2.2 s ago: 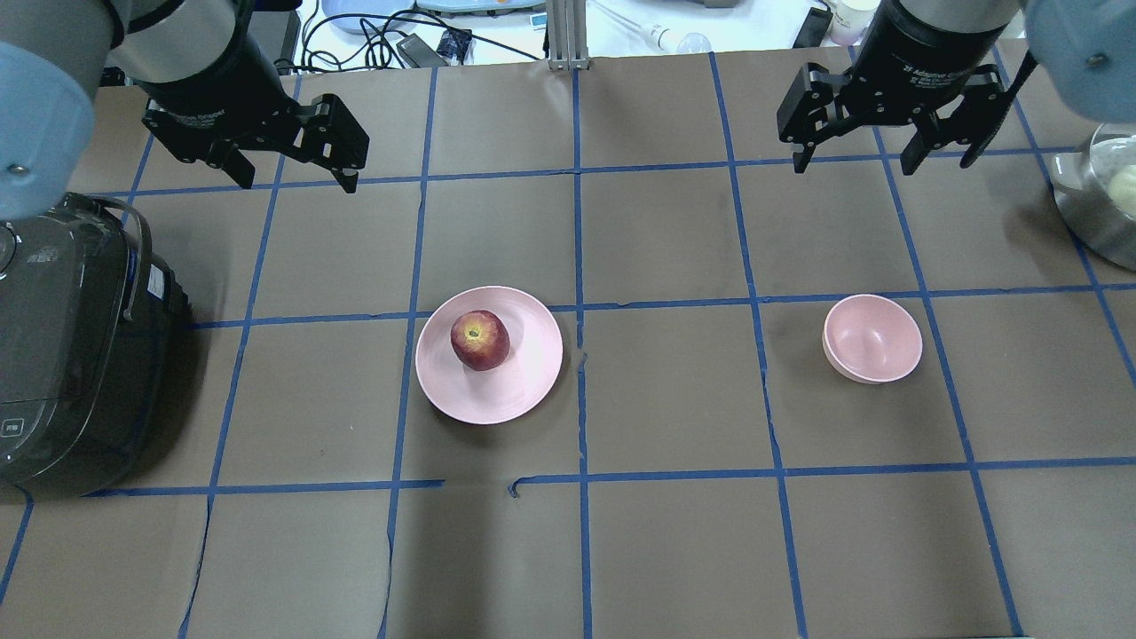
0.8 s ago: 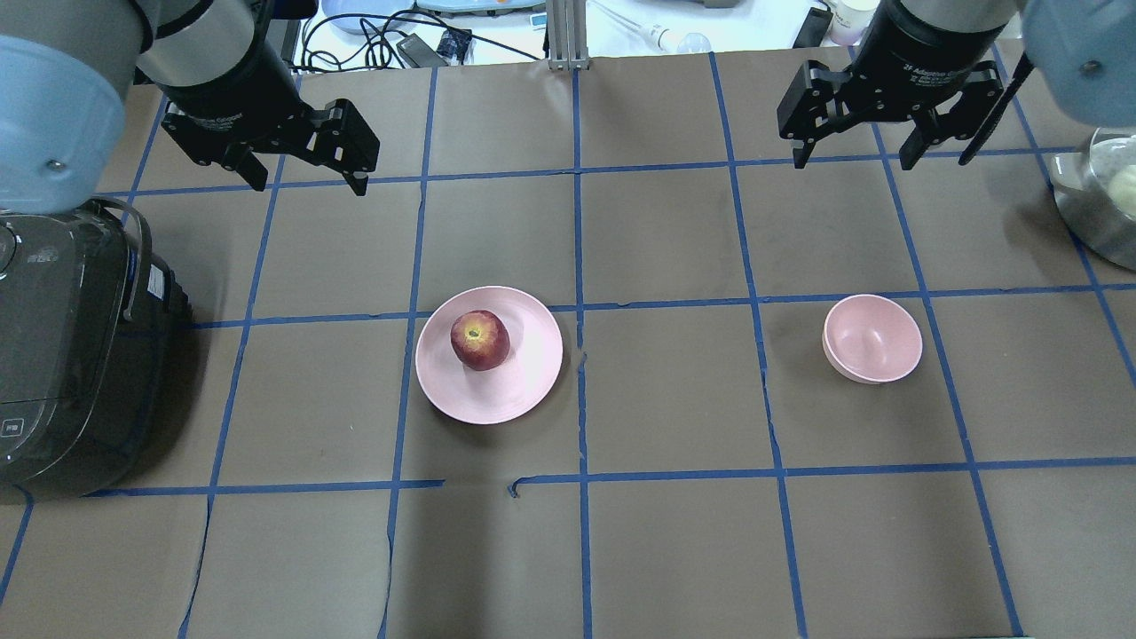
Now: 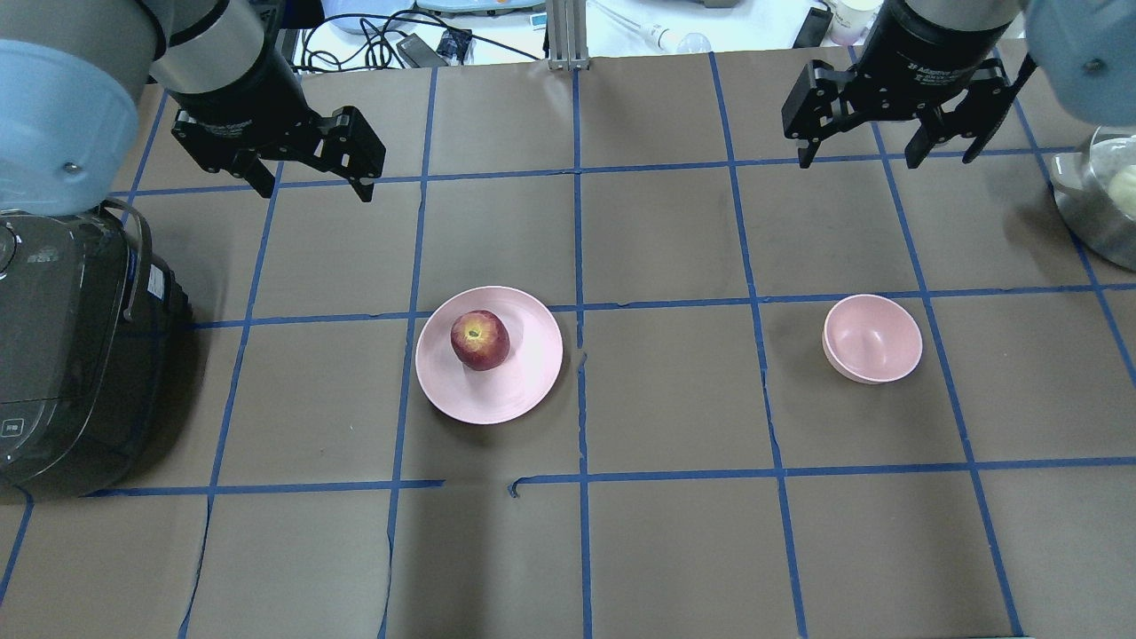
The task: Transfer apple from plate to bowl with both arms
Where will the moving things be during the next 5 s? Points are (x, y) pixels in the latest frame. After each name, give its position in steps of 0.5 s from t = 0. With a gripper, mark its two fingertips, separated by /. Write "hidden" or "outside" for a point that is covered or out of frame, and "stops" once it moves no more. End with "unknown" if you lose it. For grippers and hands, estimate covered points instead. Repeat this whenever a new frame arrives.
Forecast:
red apple: (479, 339) (479, 339) (479, 339) (479, 339) (479, 339) (479, 339) (479, 339) (477, 341) (480, 336) (490, 319) (518, 304)
small pink bowl: (872, 339) (872, 339) (872, 339) (872, 339) (871, 340) (869, 348) (843, 315) (773, 299) (709, 305) (692, 315) (682, 321)
robot's left gripper: (275, 191)/(366, 194) (288, 197)/(377, 199) (309, 203)/(397, 204) (374, 246)/(452, 246) (433, 295)/(501, 298) (445, 316)/(510, 319) (439, 323)/(503, 327) (448, 333)/(509, 336) (454, 338)/(506, 340) (457, 325)/(509, 327) (490, 300)/(546, 295)
robot's right gripper: (807, 158)/(905, 160) (808, 159)/(906, 161) (892, 183)/(984, 183) (906, 282)/(980, 281) (881, 347)/(940, 347) (901, 353)/(909, 353) (883, 314)/(887, 314) (771, 304)/(774, 304) (720, 320)/(724, 320) (713, 298)/(758, 301) (775, 193)/(857, 192)

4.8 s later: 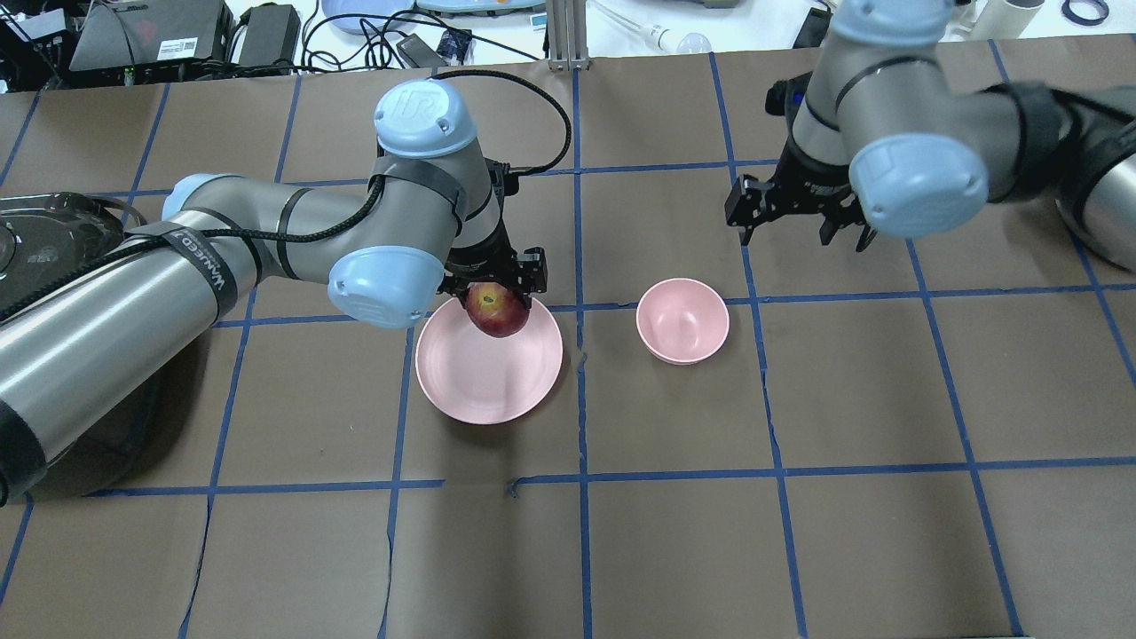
red apple: (497, 307) (558, 306) (626, 300) (670, 301) (684, 317) (678, 322) stops
robot's left gripper: (472, 303)/(527, 301) (536, 304)/(593, 295) (606, 297)/(663, 283) (648, 293)/(703, 276) (650, 306)/(704, 289) (645, 306)/(708, 285) (561, 258)/(627, 241) (387, 214)/(459, 212) (305, 189)/(386, 191) (281, 207)/(367, 211) (275, 204)/(361, 207)
robot's right gripper: (750, 233)/(824, 234) (801, 144)/(896, 142) stops

